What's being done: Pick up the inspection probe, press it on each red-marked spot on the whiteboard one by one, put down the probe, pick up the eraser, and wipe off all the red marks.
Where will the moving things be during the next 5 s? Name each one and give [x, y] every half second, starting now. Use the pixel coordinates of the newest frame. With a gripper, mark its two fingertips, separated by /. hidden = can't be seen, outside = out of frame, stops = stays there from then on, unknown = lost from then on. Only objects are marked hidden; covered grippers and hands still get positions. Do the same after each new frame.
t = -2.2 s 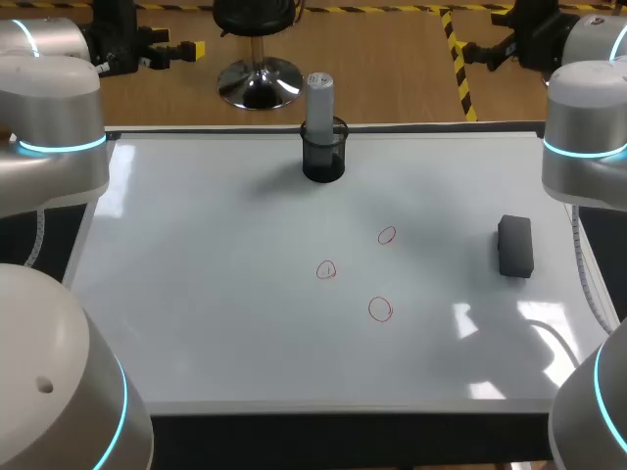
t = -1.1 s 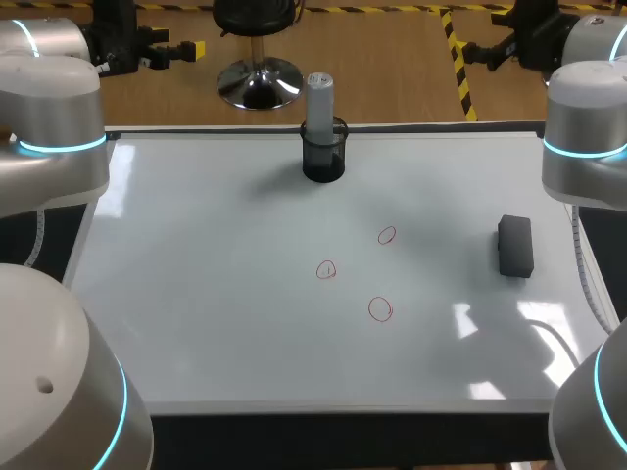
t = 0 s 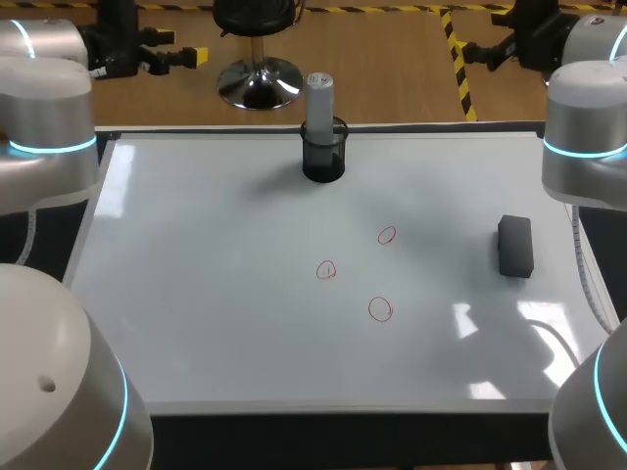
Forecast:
robot's left gripper: [175, 36]/[204, 49] [181, 38]/[202, 57] [195, 42]/[207, 68] [212, 46]/[216, 77] [225, 57]/[223, 88] [241, 70]/[237, 99] [261, 79]/[254, 106] [281, 88]/[273, 114] [297, 96]/[287, 121] [318, 99]/[306, 124] [329, 102]/[317, 127]

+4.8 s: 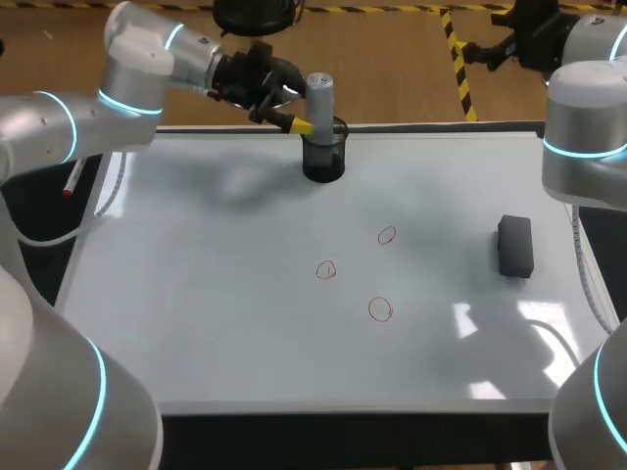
grey cylindrical inspection probe: [319, 120] [319, 120] [319, 120] [319, 118] [320, 114] [324, 104] [327, 92] [327, 82] [326, 73] [323, 71] [319, 71]
robot's left gripper: [326, 100]/[313, 125] [333, 104]/[321, 129] [336, 108]/[324, 132] [335, 110]/[328, 125] [336, 105]/[328, 120] [341, 94]/[333, 110] [346, 80]/[338, 97] [346, 71]/[337, 90] [341, 60]/[333, 79] stops

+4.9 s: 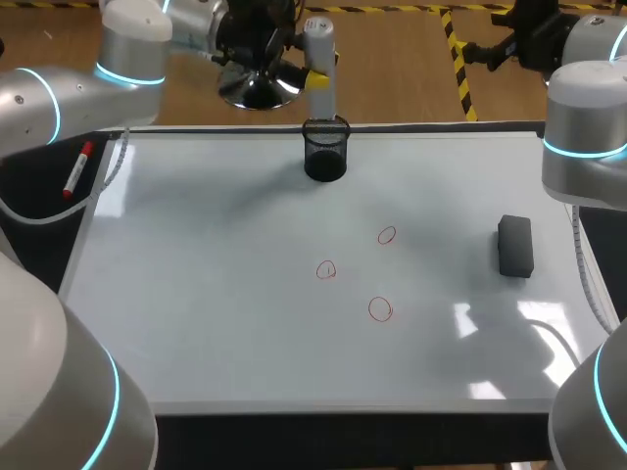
grey cylindrical inspection probe: [320, 70] [313, 75] [306, 81] [299, 92] [305, 121] [310, 151] [315, 175] [321, 191] [326, 206] [328, 216] [328, 224]
robot's left gripper: [338, 58]/[330, 77] [329, 60]/[322, 79] [324, 66]/[316, 84] [318, 80]/[311, 100] [323, 109]/[317, 130] [327, 137]/[323, 159] [333, 162]/[327, 184] [342, 180]/[335, 202] [347, 196]/[339, 217] [349, 208]/[341, 229] [346, 213]/[339, 234]

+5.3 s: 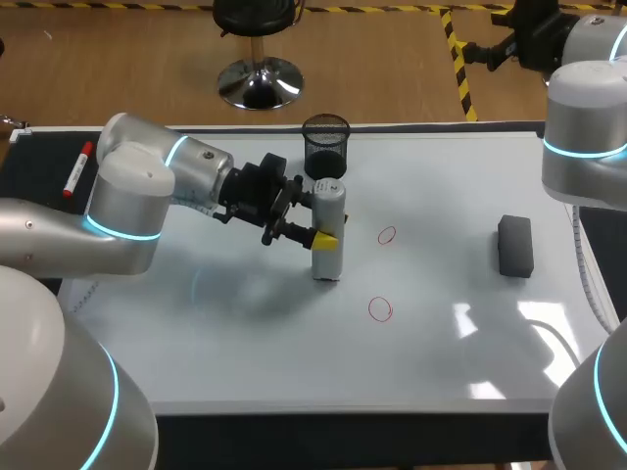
robot's right gripper: [455, 44]/[487, 19] [455, 44]/[487, 19] [455, 44]/[487, 19] [455, 44]/[487, 19] [452, 43]/[485, 19] [468, 40]/[498, 29] [474, 38]/[502, 28] [474, 38]/[502, 28] [475, 40]/[512, 34] [486, 60]/[532, 56] [499, 85]/[551, 82]

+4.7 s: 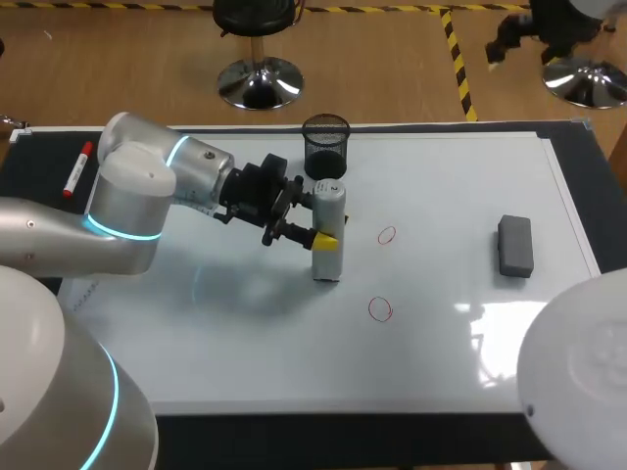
robot's right gripper: [490, 67]/[538, 64] [504, 95]/[558, 92] [510, 119]/[566, 118] [506, 137]/[562, 137] [506, 139]/[562, 138] [507, 139]/[563, 139] [518, 156]/[574, 159] [514, 189]/[570, 192] [509, 199]/[564, 206] [507, 208]/[560, 217] [502, 219]/[553, 230]

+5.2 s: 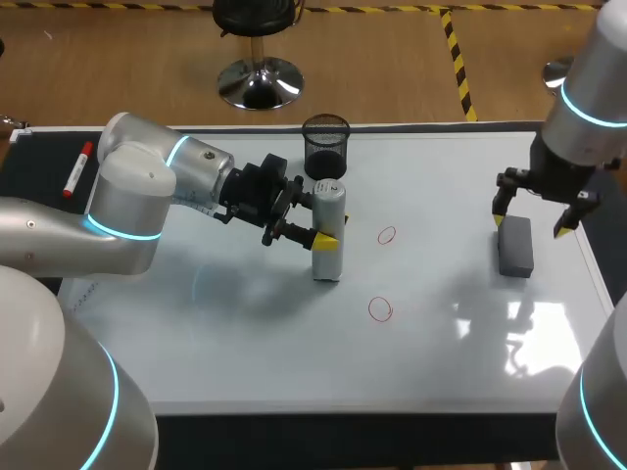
grey cylindrical inspection probe: [328, 230] [328, 230] [328, 230] [328, 230] [328, 230] [328, 230] [328, 230] [328, 229] [326, 223] [321, 213] [317, 207]
robot's left gripper: [347, 220]/[339, 241] [347, 220]/[339, 241] [347, 220]/[339, 241] [347, 220]/[339, 241] [347, 220]/[339, 241] [347, 220]/[339, 241] [347, 220]/[339, 241] [347, 220]/[339, 241] [348, 211]/[339, 233] [346, 201]/[337, 224] [331, 195]/[321, 218]
robot's right gripper: [500, 224]/[550, 235] [495, 238]/[544, 247] [494, 245]/[542, 253] [494, 247]/[541, 256] [501, 252]/[526, 256] [504, 245]/[530, 250] stops

